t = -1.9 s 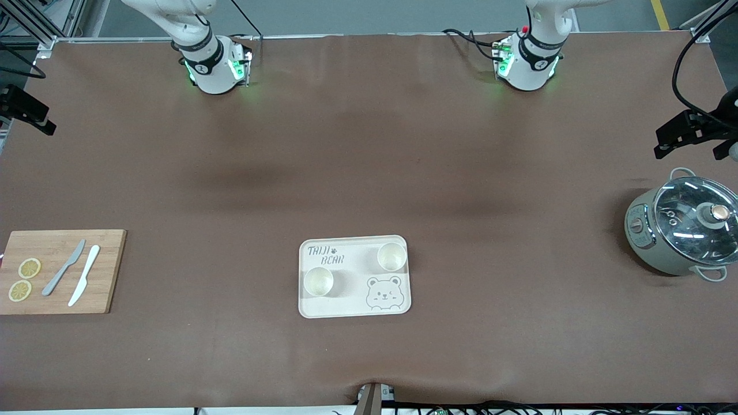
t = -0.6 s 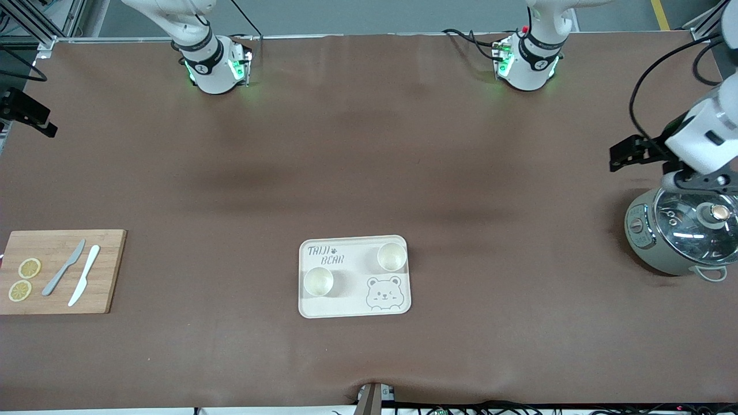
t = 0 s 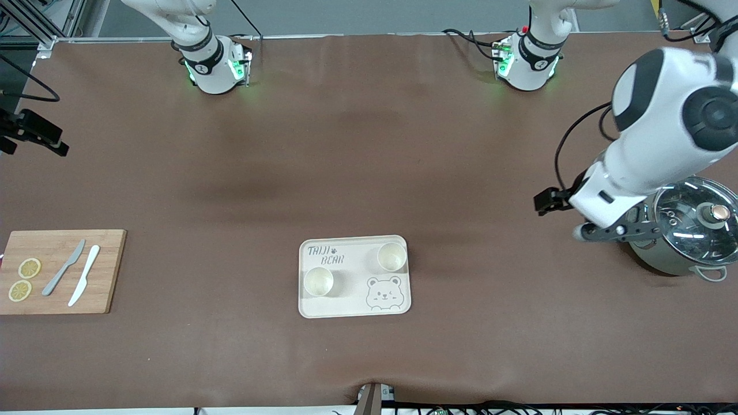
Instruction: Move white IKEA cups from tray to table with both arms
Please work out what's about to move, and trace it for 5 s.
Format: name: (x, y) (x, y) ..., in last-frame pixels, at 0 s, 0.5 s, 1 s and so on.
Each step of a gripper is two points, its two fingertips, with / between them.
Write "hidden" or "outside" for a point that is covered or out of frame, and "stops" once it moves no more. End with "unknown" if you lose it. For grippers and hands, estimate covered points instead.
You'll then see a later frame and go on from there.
white cup: (318, 281) (318, 281) (318, 281) (318, 281) (318, 281) (318, 281) (318, 281) (318, 281) (315, 281) (291, 281) (267, 280)
white cup: (391, 256) (391, 256) (391, 256) (391, 256) (391, 256) (391, 256) (390, 256) (389, 255) (420, 259) (474, 265) (528, 270)
robot's left gripper: (540, 212)/(583, 211) (492, 237)/(531, 234) (441, 245)/(477, 239) (403, 250)/(436, 244) (395, 253)/(426, 247) (392, 255)/(421, 250) (392, 251)/(399, 249) (398, 256)/(399, 256) (432, 258)/(433, 258) (476, 258)/(477, 258) (543, 272)/(544, 273)
robot's right gripper: (19, 152)/(67, 153) (102, 210)/(143, 206) (200, 248)/(238, 247) (254, 270)/(289, 268) (274, 280)/(307, 278) (291, 284)/(323, 281) (292, 286)/(323, 284) (297, 288)/(318, 286) (307, 288)/(309, 288) (307, 289)/(308, 289) (262, 283)/(263, 283)

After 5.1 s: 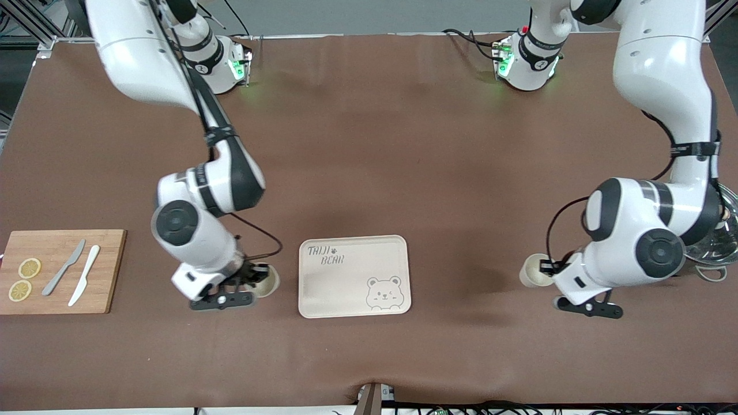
white cup: (264, 280) (206, 284) (178, 286) (184, 288) (190, 291) (195, 294) stops
white cup: (536, 271) (557, 269) (547, 267) stops
robot's left gripper: (551, 273)/(553, 273) (572, 272)/(573, 272) (559, 270)/(560, 270) (558, 271)/(559, 272) (553, 273)/(576, 277) (574, 277)/(611, 282) (597, 243)/(639, 245) (623, 208)/(670, 209) (643, 174)/(695, 175) (644, 165)/(696, 166) (643, 165)/(695, 166)
robot's right gripper: (250, 284)/(252, 284) (193, 289)/(195, 289) (167, 293)/(168, 292) (179, 297)/(180, 297) (186, 301)/(187, 301) (184, 302)/(189, 300) (169, 308)/(197, 297) (152, 301)/(186, 289) (83, 236)/(125, 226) (15, 134)/(66, 132) (31, 135)/(79, 134)

